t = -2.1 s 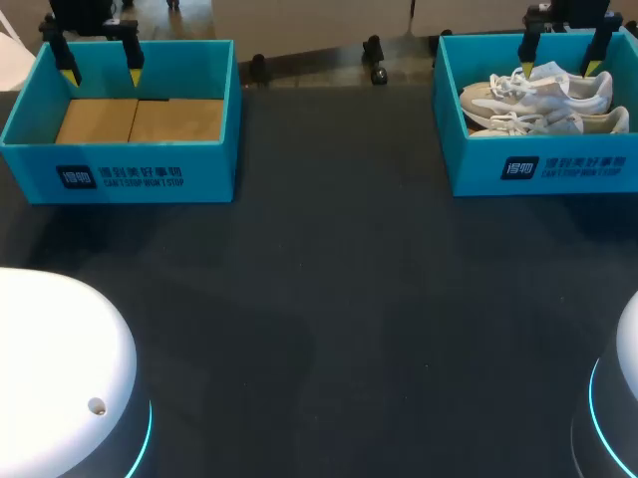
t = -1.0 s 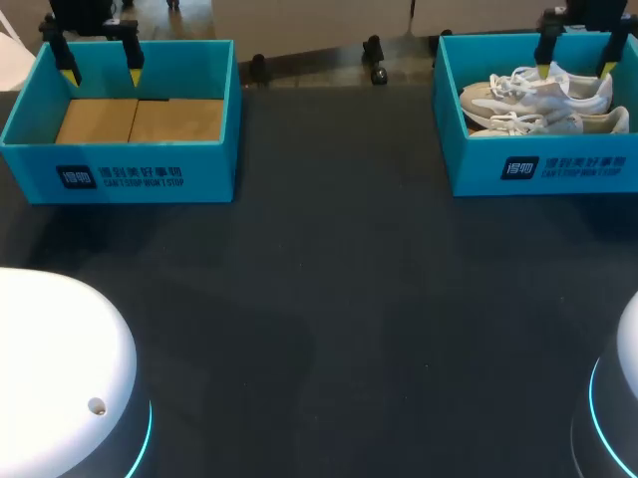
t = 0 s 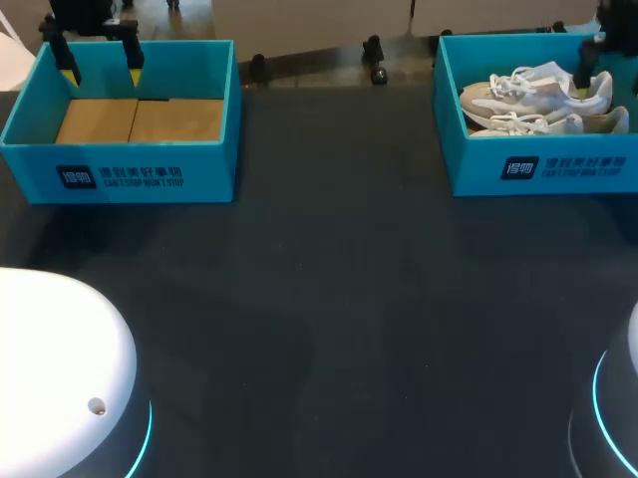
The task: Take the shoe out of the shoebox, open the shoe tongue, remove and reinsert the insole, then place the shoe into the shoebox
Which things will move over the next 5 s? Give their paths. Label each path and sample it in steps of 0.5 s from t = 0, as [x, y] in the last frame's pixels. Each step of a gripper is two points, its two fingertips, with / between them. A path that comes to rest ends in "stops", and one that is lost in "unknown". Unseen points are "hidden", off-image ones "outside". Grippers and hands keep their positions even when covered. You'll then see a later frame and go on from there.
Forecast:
robot's right gripper: [583, 100]/[631, 94] [587, 113]/[636, 108] [592, 125]/outside [595, 129]/outside [604, 131]/outside [593, 132]/[636, 125] [595, 135]/[629, 130] [598, 136]/[627, 131] [593, 141]/[633, 136] [595, 145]/[624, 142] [608, 146]/[619, 145]

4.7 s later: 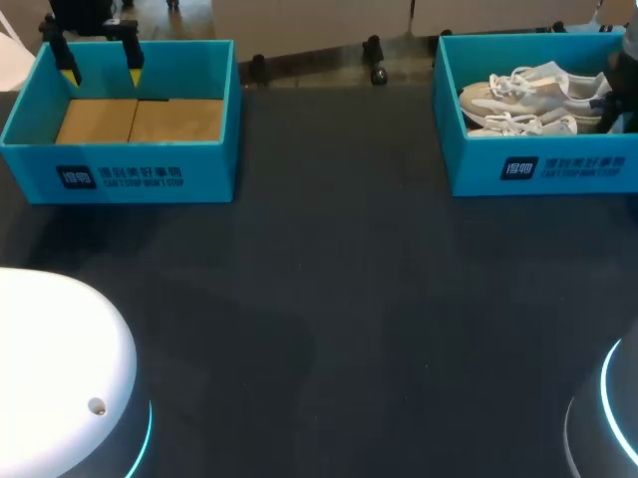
white sneaker: [543, 137] [543, 136] [550, 122] [554, 114] [558, 107] [567, 91] [569, 76] [553, 76] [537, 77] [528, 86] [519, 88]
robot's right gripper: [604, 146]/[620, 145] [609, 143]/[620, 143] [617, 130]/[626, 129] [625, 122]/[631, 122] [633, 117]/outside outside outside outside [636, 76]/outside [625, 95]/[634, 95] [621, 94]/[630, 94]

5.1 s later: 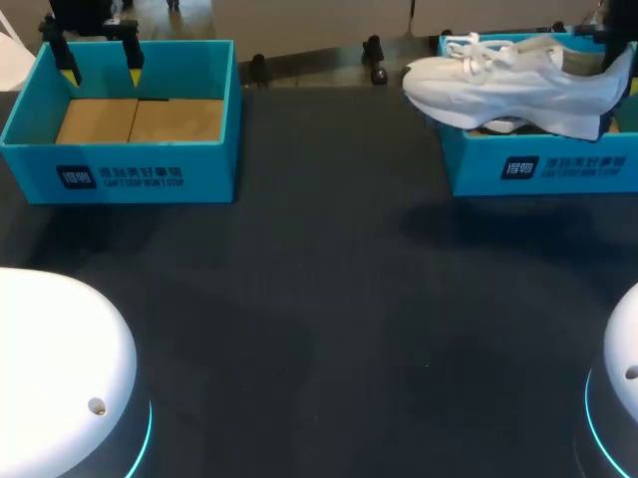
white sneaker: [517, 88] [463, 134] [436, 159] [423, 181] [388, 229] [357, 266] [334, 300] [327, 318] [329, 323] [331, 329] [331, 329]
robot's right gripper: [615, 93]/[624, 93] [565, 133]/[575, 132] [538, 163]/[547, 162] [535, 170]/[544, 169] [491, 232]/[499, 231] [459, 265]/[467, 265] [435, 296]/[443, 296] [426, 321]/[434, 321] [426, 326]/[434, 326] [426, 331]/[433, 331] [416, 331]/[439, 331]

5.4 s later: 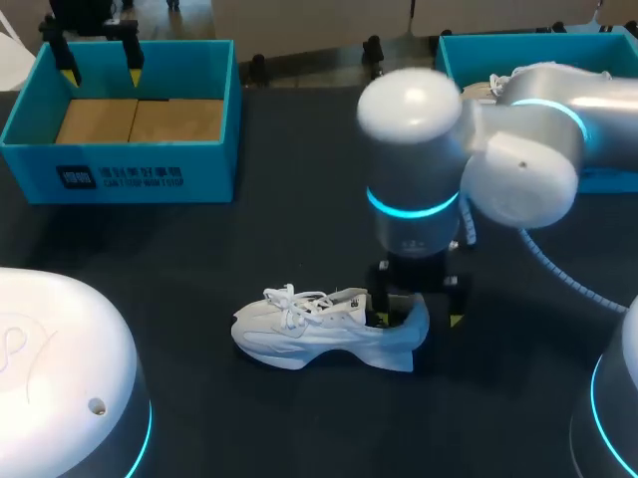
robot's right gripper: [391, 320]/[447, 322] [401, 294]/[459, 286] [423, 293]/[470, 271] [425, 287]/[465, 266] [463, 306]/[484, 273] [489, 319]/[488, 277] [504, 337]/[504, 290] [506, 346]/[502, 297] [503, 343]/[500, 294] [484, 343]/[486, 297] [458, 349]/[466, 304]

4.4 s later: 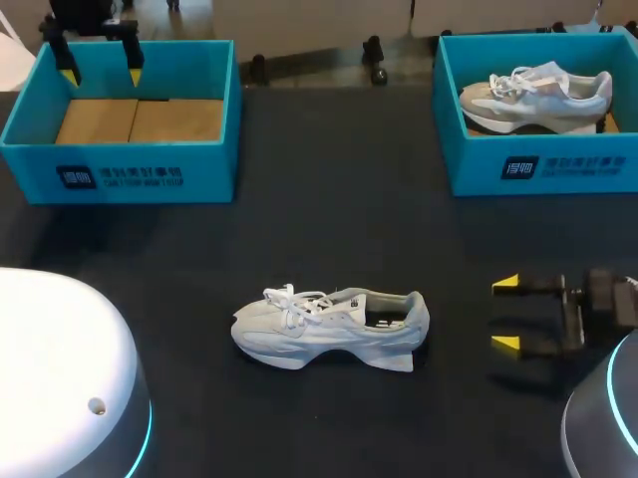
robot's right gripper: [491, 340]/[492, 293] [463, 349]/[470, 303] [439, 346]/[450, 303] [428, 355]/[440, 310] [422, 353]/[430, 308] [415, 357]/[422, 311] [407, 356]/[412, 310] [396, 357]/[400, 311] [387, 356]/[391, 310] [382, 358]/[386, 312] [380, 353]/[383, 314]

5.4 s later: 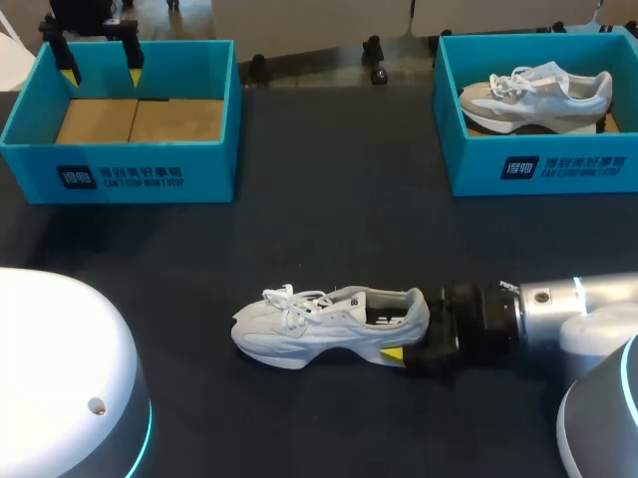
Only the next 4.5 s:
robot's left gripper: [82, 83]/[134, 82] [82, 83]/[134, 82] [82, 83]/[134, 82] [79, 86]/[131, 83] [76, 107]/[132, 100] [103, 142]/[162, 138] [108, 145]/[169, 141] [166, 175]/[225, 176] [210, 227]/[272, 231] [225, 231]/[287, 237]

